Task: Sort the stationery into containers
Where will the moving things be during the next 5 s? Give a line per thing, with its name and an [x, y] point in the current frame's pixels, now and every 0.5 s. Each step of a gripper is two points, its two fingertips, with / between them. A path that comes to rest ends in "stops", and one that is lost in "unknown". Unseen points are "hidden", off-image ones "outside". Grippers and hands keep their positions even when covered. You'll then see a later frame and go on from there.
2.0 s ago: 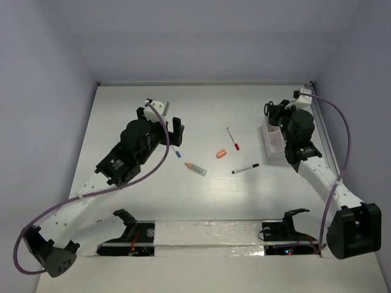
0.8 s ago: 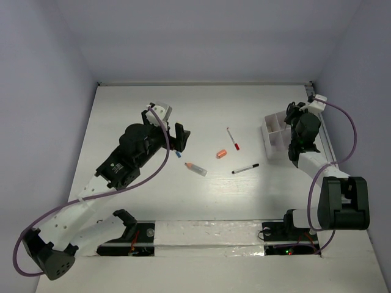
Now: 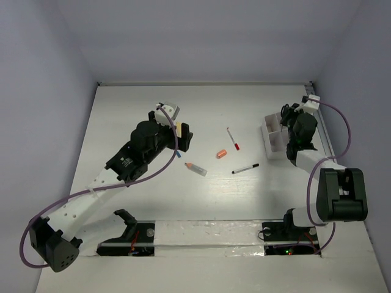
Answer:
black-handled scissors: [284, 116] [280, 116] [280, 114] [288, 115] [286, 114] [285, 120] [285, 123] [284, 125] [284, 125] [289, 124] [298, 125]
robot's right gripper: [288, 107]/[288, 107] [284, 107]/[284, 107] [284, 105]/[284, 105] [292, 106]/[292, 106] [289, 103]/[289, 103] [288, 111]/[288, 111] [287, 115]/[287, 115] [286, 116]/[286, 116] [285, 115]/[285, 115] [290, 114]/[290, 114] [306, 116]/[306, 116]

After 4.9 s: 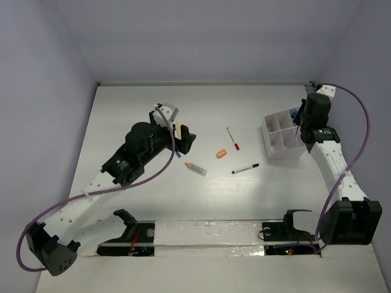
black-handled scissors: [298, 125] hidden [298, 139] [299, 140] [301, 142] [300, 142] [300, 143] hidden hidden hidden hidden
red-capped marker: [233, 139] [233, 139] [233, 139] [233, 139] [233, 139] [233, 139] [233, 139] [233, 139] [233, 139] [238, 137] [249, 136]
robot's right gripper: [304, 114]/[304, 114] [308, 122]/[308, 122] [304, 127]/[304, 127] [304, 132]/[304, 132] [305, 136]/[305, 136] [297, 128]/[312, 134] [280, 115]/[282, 115] [225, 140]/[228, 140] [226, 128]/[232, 127] [230, 130]/[230, 130] [258, 111]/[258, 111]

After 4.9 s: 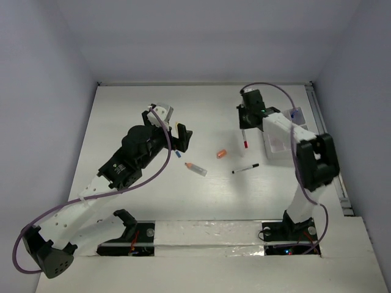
red-capped marker: [244, 136] [272, 135] [283, 133] [276, 136] [271, 140] hidden hidden hidden hidden hidden [271, 140]
black-capped marker: [246, 168] [246, 168] [246, 168] [246, 168] [246, 168] [246, 168] [246, 168] [246, 170] [244, 175] [241, 176] [240, 175]
robot's right gripper: [243, 124]/[243, 124] [295, 122]/[295, 122] [290, 117]/[290, 117] [282, 119]/[284, 119] [276, 124]/[280, 125] [231, 155]/[239, 153] [238, 174]/[251, 169] [237, 173]/[248, 164] [235, 171]/[235, 171] [233, 170]/[233, 170] [254, 130]/[254, 130]

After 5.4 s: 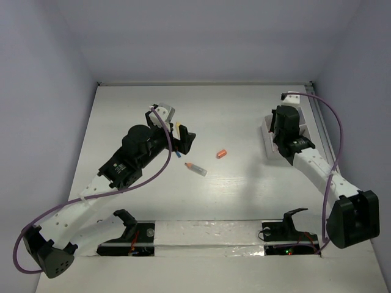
blue-capped marker: [173, 147] [173, 147] [173, 147] [173, 147] [173, 147] [173, 142] [188, 124] [263, 123] hidden hidden hidden
robot's left gripper: [173, 124]/[195, 134] [173, 124]/[195, 134] [166, 121]/[189, 130] [124, 119]/[149, 116] [125, 117]/[150, 115] [124, 117]/[149, 116] [137, 115]/[161, 120] [172, 122]/[190, 136] stops
robot's right gripper: [279, 118]/[279, 118] [278, 124]/[278, 124] [259, 119]/[272, 118] [174, 130]/[181, 126] [165, 142]/[172, 137] [167, 141]/[167, 141] [180, 99]/[180, 99] [275, 118]/[275, 118] [282, 126]/[282, 126] [281, 128]/[281, 128] [277, 126]/[286, 128]

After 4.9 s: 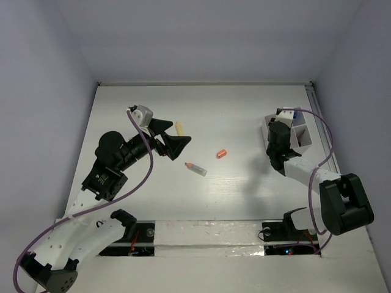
grey highlighter with orange tip: [196, 169] [196, 169] [196, 169] [197, 165] [197, 146] [192, 117] [183, 122] [182, 124] stops
robot's left gripper: [173, 122]/[191, 137] [168, 121]/[188, 132] [157, 119]/[179, 126] [155, 119]/[177, 125] [165, 120]/[182, 128] [177, 125]/[192, 134] [179, 125]/[193, 133] [184, 128]/[186, 129] stops
robot's right gripper: [278, 127]/[284, 128] [250, 120]/[260, 119] [191, 166]/[200, 158] [192, 165]/[193, 164] [197, 137]/[200, 136] [188, 112]/[191, 111] [177, 117]/[180, 115] [179, 118]/[182, 116] [195, 120]/[205, 117] [212, 152]/[224, 150] [214, 156]/[229, 156]

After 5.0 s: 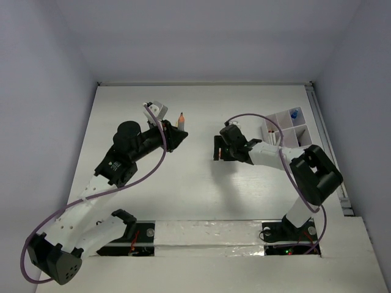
orange highlighter cap: [221, 154] hidden [216, 150] [215, 133] [203, 96] [181, 109] [179, 106] [179, 105] [176, 108] [176, 114] [177, 118]
robot's left gripper: [185, 131]/[187, 132] [184, 130]/[187, 132] [184, 130]/[187, 132] [184, 130]/[187, 132] [184, 131]/[186, 132] [183, 130]/[186, 131] [184, 130]/[186, 132] [182, 129]/[185, 130] [180, 128]/[182, 129] [177, 129]/[180, 130] [179, 137]/[182, 138]
robot's right gripper: [214, 156]/[228, 156] [209, 151]/[219, 151] [213, 148]/[218, 147] [214, 139]/[217, 139] [197, 92]/[200, 91] [178, 105]/[181, 104] [177, 101]/[180, 100] [177, 101]/[180, 100] [171, 106]/[174, 104] [172, 109]/[175, 108] [175, 120]/[178, 119]

